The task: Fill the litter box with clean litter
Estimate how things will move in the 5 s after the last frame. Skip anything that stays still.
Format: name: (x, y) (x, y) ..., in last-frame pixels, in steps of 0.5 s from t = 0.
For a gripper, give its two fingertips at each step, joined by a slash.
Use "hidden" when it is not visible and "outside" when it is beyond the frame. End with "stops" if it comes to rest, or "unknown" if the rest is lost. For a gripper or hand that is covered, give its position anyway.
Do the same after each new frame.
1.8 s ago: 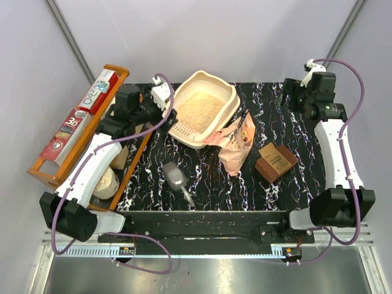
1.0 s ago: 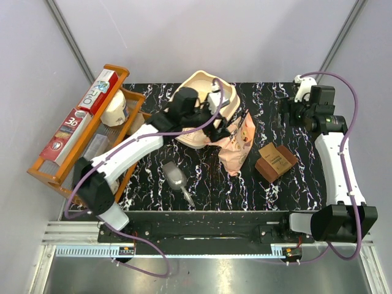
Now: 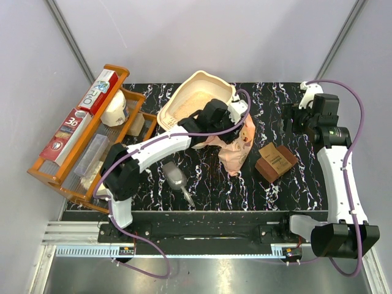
pink cat litter bag: (234, 143) (229, 146) (212, 150) (200, 153) stops
metal scoop: (177, 181) (177, 181) (174, 181) (171, 181) stops
robot's left gripper: (231, 129)/(238, 136) (226, 142)/(226, 142) (199, 145)/(199, 145) (189, 144)/(189, 144) (186, 145)/(187, 148) (187, 142)/(187, 142) (179, 117)/(187, 133) (170, 127)/(181, 141) stops
robot's right gripper: (280, 124)/(302, 123) (275, 124)/(296, 123) (271, 121)/(291, 119) (257, 130)/(272, 121) (244, 134)/(255, 121) (241, 136)/(250, 121) (231, 134)/(235, 117) (219, 137)/(217, 124) (214, 137)/(213, 126) (214, 136)/(213, 128) (214, 136)/(213, 130)

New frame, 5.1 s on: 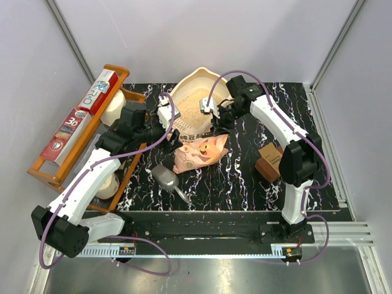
black bag clip: (214, 134) (214, 135) (217, 124) (240, 163) (250, 160) (258, 158) (256, 165) (254, 172) stops
brown sponge pack with cardboard label: (276, 162) (276, 162) (276, 162) (276, 162) (281, 161) (286, 160) stops
robot's left gripper: (172, 129)/(182, 143) (173, 129)/(183, 143) (174, 130)/(183, 143) (160, 135)/(175, 145) (161, 136)/(176, 145) (162, 137)/(177, 144) (162, 128)/(180, 132) (159, 136)/(174, 132) (177, 136)/(183, 134) (184, 137)/(184, 137) (184, 139)/(184, 139)
robot's right gripper: (214, 135)/(213, 130) (213, 132)/(213, 132) (219, 122)/(219, 122) (240, 163)/(240, 163) (258, 160)/(258, 160) (256, 158)/(257, 157) (250, 162)/(261, 158) (248, 135)/(262, 131) (248, 139)/(261, 135) (230, 121)/(239, 123) (209, 133)/(216, 137)

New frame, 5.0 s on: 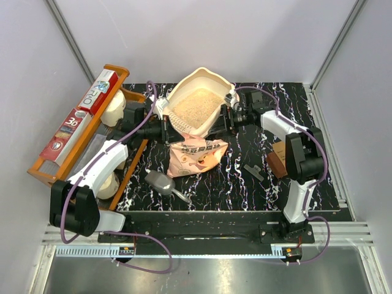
pink cat litter bag: (196, 154) (197, 149) (195, 146) (194, 142) (194, 141) (193, 147) (194, 150) (194, 149) (195, 151) (195, 149) (193, 146)
robot's left gripper: (185, 139)/(185, 139) (187, 133)/(187, 133) (185, 125)/(189, 128) (173, 98)/(182, 115) (189, 115)/(190, 122) (183, 133)/(183, 133) (187, 136)/(187, 136) (187, 135)/(187, 135) (187, 140)/(187, 140) (186, 137)/(186, 137) (181, 129)/(182, 130)
robot's right gripper: (209, 133)/(216, 137) (207, 136)/(211, 139) (206, 126)/(206, 126) (206, 121)/(206, 121) (208, 120)/(208, 120) (218, 118)/(226, 114) (213, 129)/(224, 123) (207, 138)/(221, 131) (221, 141)/(238, 135) (222, 134)/(237, 130) (217, 130)/(231, 125)

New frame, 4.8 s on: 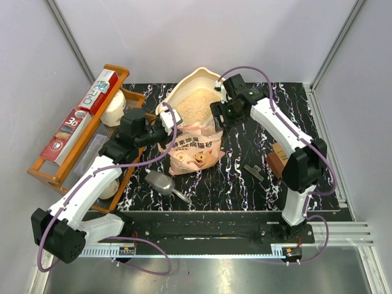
metal scoop: (165, 185) (165, 185) (165, 185) (165, 184) (169, 176) (173, 169) (177, 158) (187, 141) (195, 132) (194, 132) (195, 129)
robot's left gripper: (182, 131)/(182, 131) (172, 109)/(181, 124) (167, 158)/(167, 175) (177, 184)/(169, 196) (183, 189)/(178, 196) (180, 192)/(178, 194) (192, 153)/(192, 156) (199, 122)/(199, 123) (207, 113)/(207, 114) (206, 117)/(205, 118) (207, 112)/(207, 113)
robot's right gripper: (218, 130)/(233, 126) (212, 125)/(228, 117) (224, 107)/(241, 97) (229, 112)/(247, 104) (232, 114)/(250, 106) (236, 115)/(254, 105) (231, 104)/(246, 95) (222, 109)/(226, 90) (209, 117)/(208, 97) (205, 103)/(209, 85) (204, 102)/(204, 98)

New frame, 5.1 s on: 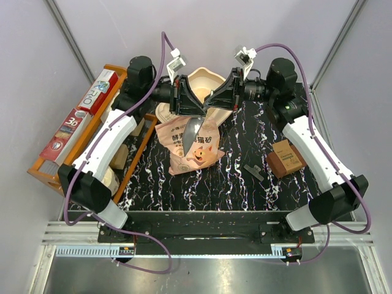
metal scoop: (195, 127) (201, 105) (203, 100) (206, 98) (207, 105) (209, 114) (212, 115) (213, 115) (216, 114) (217, 113) (223, 104)
robot's left gripper: (207, 111)/(207, 112) (189, 104)/(199, 119) (189, 93)/(199, 107) (196, 87)/(196, 87) (196, 100)/(196, 100) (204, 105)/(204, 105) (210, 102)/(210, 102) (212, 101)/(212, 101) (215, 100)/(215, 100) (213, 97)/(217, 103) (184, 96)/(193, 114)
robot's right gripper: (204, 101)/(204, 101) (213, 83)/(213, 82) (219, 76)/(220, 77) (220, 74)/(226, 76) (240, 73)/(248, 66) (237, 87)/(242, 84) (231, 92)/(233, 91) (231, 94)/(233, 94) (231, 98)/(233, 97) (231, 101)/(233, 100) (240, 86)/(242, 85)

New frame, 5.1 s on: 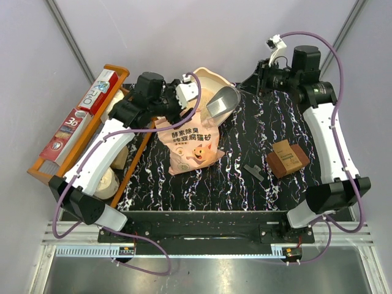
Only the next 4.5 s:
metal scoop: (225, 101) (218, 110) (216, 118) (215, 126) (214, 126) (213, 123) (213, 126) hidden (208, 129) (212, 125)
robot's left gripper: (183, 102)/(191, 118) (186, 114)/(188, 120) (187, 120)/(187, 120) (189, 131)/(189, 131) (189, 133)/(189, 133) (189, 129)/(189, 129) (193, 128)/(193, 128) stops
robot's right gripper: (238, 87)/(241, 86) (225, 97)/(227, 96) (224, 104)/(226, 102) (217, 116)/(220, 114) (216, 116)/(219, 115) (214, 114)/(218, 113) (214, 123)/(218, 122) (208, 125)/(212, 125) (210, 123)/(212, 125) (218, 121)/(219, 123)

